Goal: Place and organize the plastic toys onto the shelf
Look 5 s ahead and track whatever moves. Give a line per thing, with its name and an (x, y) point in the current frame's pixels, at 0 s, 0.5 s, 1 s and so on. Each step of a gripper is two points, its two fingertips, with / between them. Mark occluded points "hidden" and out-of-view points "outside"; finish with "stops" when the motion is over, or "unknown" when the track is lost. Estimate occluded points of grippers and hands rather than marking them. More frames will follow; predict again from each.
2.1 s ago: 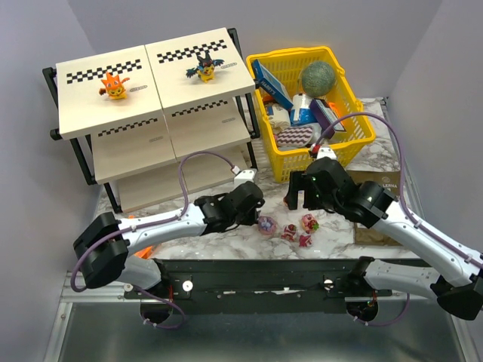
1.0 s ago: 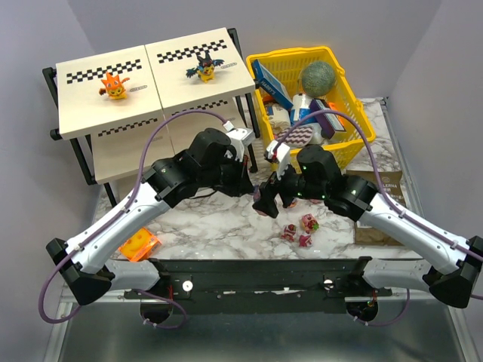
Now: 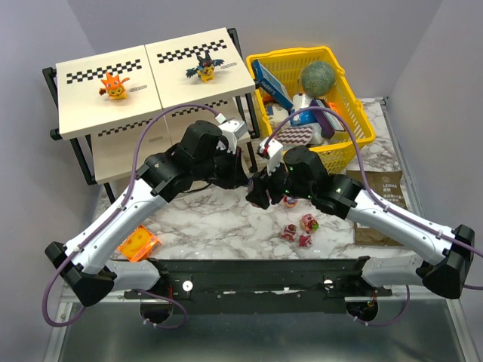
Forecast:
purple bunny toy on pink donut: (256, 189) (246, 181) (231, 163) (215, 144) (218, 133) (216, 125) (215, 121) stops
robot's left gripper: (247, 180)/(248, 181) (211, 160)/(236, 168) (164, 160)/(192, 168) (160, 159)/(191, 167) (159, 155)/(190, 161) (161, 154)/(192, 160) (162, 156)/(193, 162) stops
robot's right gripper: (248, 195)/(259, 184) (238, 184)/(250, 176) (213, 161)/(227, 155) (209, 145)/(223, 141) (211, 135)/(225, 132) (211, 126)/(226, 123) (207, 122)/(222, 119) (206, 121)/(222, 118) (203, 122)/(225, 118) (206, 124)/(228, 120) (218, 120)/(241, 116)

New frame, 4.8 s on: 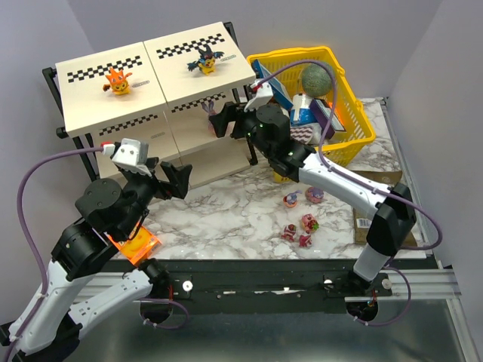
robot's left gripper: (159, 158)/(190, 164) (171, 161)/(200, 170) (199, 165)/(225, 177) (205, 166)/(229, 179) (204, 167)/(228, 180) (203, 167)/(227, 181) (202, 166)/(227, 180) (193, 161)/(219, 174) (172, 156)/(201, 169) (162, 155)/(192, 165) (129, 157)/(163, 161)
robot's right gripper: (211, 118)/(234, 114) (245, 130)/(269, 128) (283, 172)/(306, 173) (284, 202)/(306, 202) (276, 200)/(298, 199) (279, 201)/(299, 201) (282, 200)/(296, 201) (275, 198)/(290, 197) (246, 176)/(261, 175) (236, 170)/(251, 167) (196, 151)/(213, 147)

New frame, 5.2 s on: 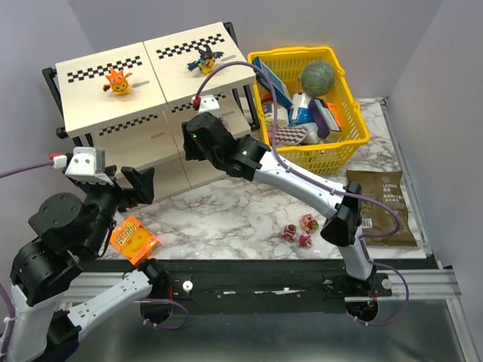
robot's left gripper: (117, 166)/(152, 167) (106, 174)/(141, 175) (109, 175)/(144, 176) stops
robot's right gripper: (186, 146)/(202, 142) (184, 148)/(201, 144) (181, 145)/(197, 141) (176, 143)/(192, 139) (172, 137)/(189, 134) (171, 133)/(187, 131) (169, 132)/(186, 130) (171, 134)/(190, 131) (167, 136)/(190, 132) (165, 140)/(188, 134) (163, 141)/(184, 136)

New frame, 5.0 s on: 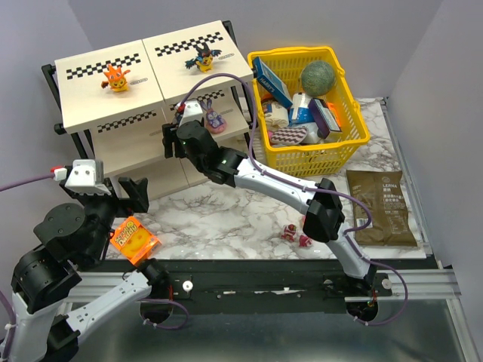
robot's left gripper: (110, 178)/(145, 178) (110, 180)/(145, 179) (110, 180)/(145, 179) (113, 180)/(147, 180) (137, 178)/(168, 183) (169, 163)/(199, 170) (171, 156)/(201, 165) stops
robot's right gripper: (163, 141)/(184, 136) (164, 143)/(184, 138) (181, 152)/(203, 145) (227, 146)/(251, 144) (295, 184)/(317, 189) (315, 195)/(335, 202) (315, 181)/(327, 186) (318, 182)/(326, 186) (321, 186)/(327, 189) (322, 184)/(327, 187) (324, 185)/(324, 185)

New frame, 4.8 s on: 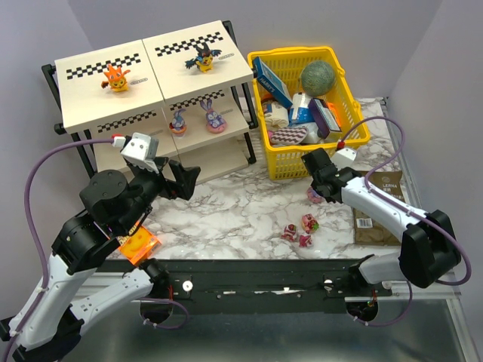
purple figure toy on pink base: (315, 195) (318, 197) (318, 198) (318, 198) (318, 198) (317, 196) (287, 189) (253, 181) (245, 178) stops
robot's left gripper: (169, 158)/(199, 167) (170, 158)/(200, 167) (175, 162)/(204, 171) (175, 162)/(204, 172) (175, 162)/(204, 172) (178, 165)/(206, 175) (209, 181)/(231, 193) (228, 180)/(249, 196) (235, 175)/(253, 186) (242, 175)/(256, 183) (245, 175)/(255, 180)
robot's right gripper: (323, 185)/(326, 186) (324, 184)/(324, 184) (322, 182)/(326, 184) (320, 188)/(333, 195) (324, 187)/(328, 189) (325, 185)/(325, 185) (286, 178)/(286, 178) (254, 169)/(254, 169) (251, 165)/(251, 165) stops

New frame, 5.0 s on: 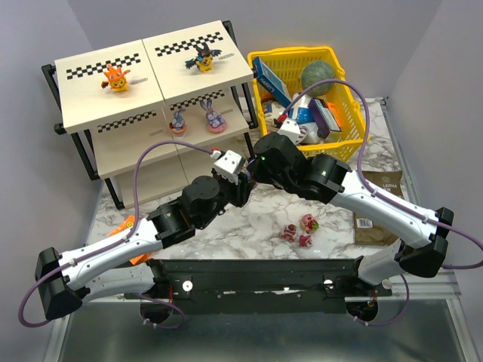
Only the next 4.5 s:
purple figure toy on pink base: (247, 178) (248, 179) (246, 179) (237, 182) (227, 185) (197, 157) (176, 167) (158, 157) (139, 150) (135, 147)
robot's left gripper: (245, 175)/(255, 180) (247, 176)/(251, 177) (246, 173)/(251, 176) (246, 176)/(252, 180) (228, 180)/(233, 186) (200, 153)/(205, 158) (176, 162)/(180, 167) (156, 152)/(162, 156) (132, 144)/(138, 146) (128, 140)/(134, 142)
robot's right gripper: (250, 168)/(250, 168) (251, 168)/(251, 168) (248, 169)/(248, 169) (241, 165)/(254, 167) (244, 153)/(266, 154) (241, 155)/(263, 151) (260, 156)/(282, 153) (268, 162)/(289, 158) stops

